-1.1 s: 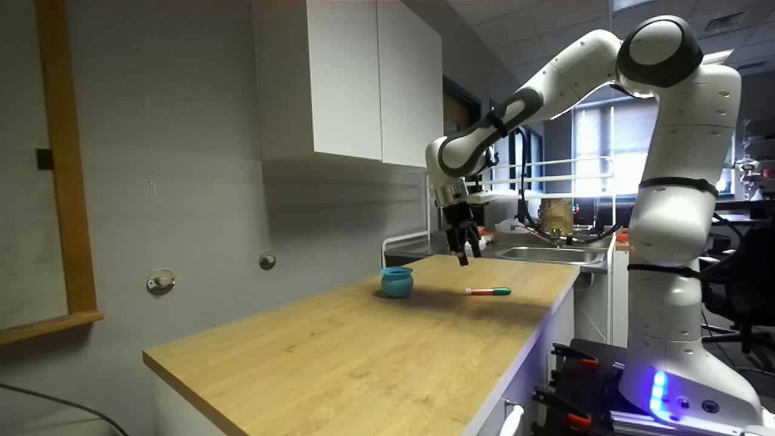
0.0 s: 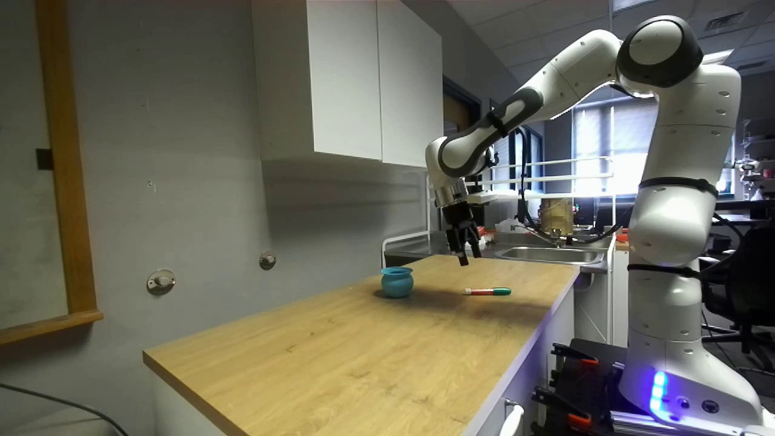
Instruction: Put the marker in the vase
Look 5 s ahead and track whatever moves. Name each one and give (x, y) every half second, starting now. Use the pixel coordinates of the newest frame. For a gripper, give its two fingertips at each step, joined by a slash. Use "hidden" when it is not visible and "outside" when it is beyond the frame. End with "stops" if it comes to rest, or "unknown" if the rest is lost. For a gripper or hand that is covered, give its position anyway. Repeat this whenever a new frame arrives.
marker with green cap: (488, 292) (488, 292) (488, 292) (488, 292) (488, 291) (487, 289) (482, 280) (474, 273) (471, 271) (457, 258) (430, 241)
gripper: (477, 256)/(466, 264) (480, 259)/(473, 267) (485, 269)/(482, 275) (488, 281)/(487, 286) (487, 288)/(486, 294) (485, 290)/(485, 293) (474, 286)/(473, 287) (466, 278)/(465, 279) (465, 276)/(463, 277) (449, 262)/(447, 263) (423, 244)/(421, 245)

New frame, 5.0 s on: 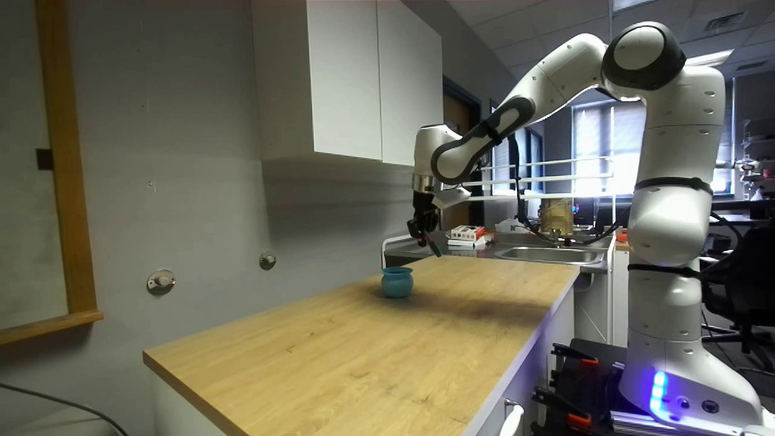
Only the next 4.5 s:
marker with green cap: (430, 241) (413, 247) (396, 253) (380, 258) (384, 260) (387, 262) (389, 266) (392, 276) stops
gripper: (423, 244)/(421, 245) (401, 241)/(398, 242) (379, 253)/(377, 254) (375, 259)/(373, 261) (380, 256)/(378, 257) (382, 261)/(380, 262) (383, 265)/(380, 266) (385, 270)/(382, 271) (392, 268)/(380, 273) (398, 260)/(379, 269)

